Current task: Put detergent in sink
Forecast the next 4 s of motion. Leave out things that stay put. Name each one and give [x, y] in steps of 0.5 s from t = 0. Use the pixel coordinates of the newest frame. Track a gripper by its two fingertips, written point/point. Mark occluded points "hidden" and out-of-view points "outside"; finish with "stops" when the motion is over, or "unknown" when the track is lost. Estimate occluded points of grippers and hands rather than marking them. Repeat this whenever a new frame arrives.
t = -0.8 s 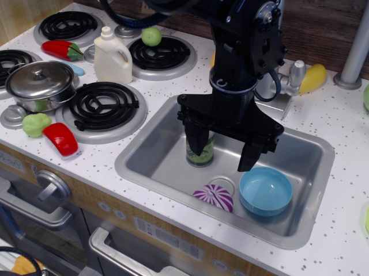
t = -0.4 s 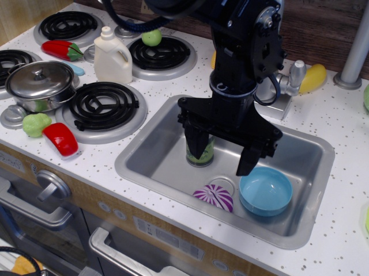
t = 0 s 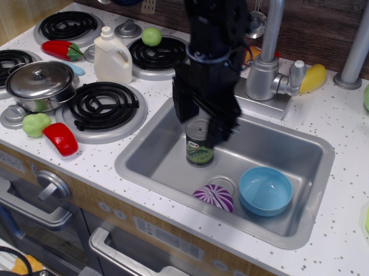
cream detergent bottle: [112, 59] [112, 59] [112, 59] [112, 59] [112, 59] [128, 79] [144, 112] [160, 156] [171, 162]
black robot gripper: [184, 121]/[210, 147] [145, 66]/[154, 92] [123, 32]/[122, 54] [117, 26]/[109, 49] [113, 39]/[103, 61] [130, 59]/[122, 79] [150, 94]/[145, 113] [171, 144]/[169, 162] [178, 154]/[178, 172]

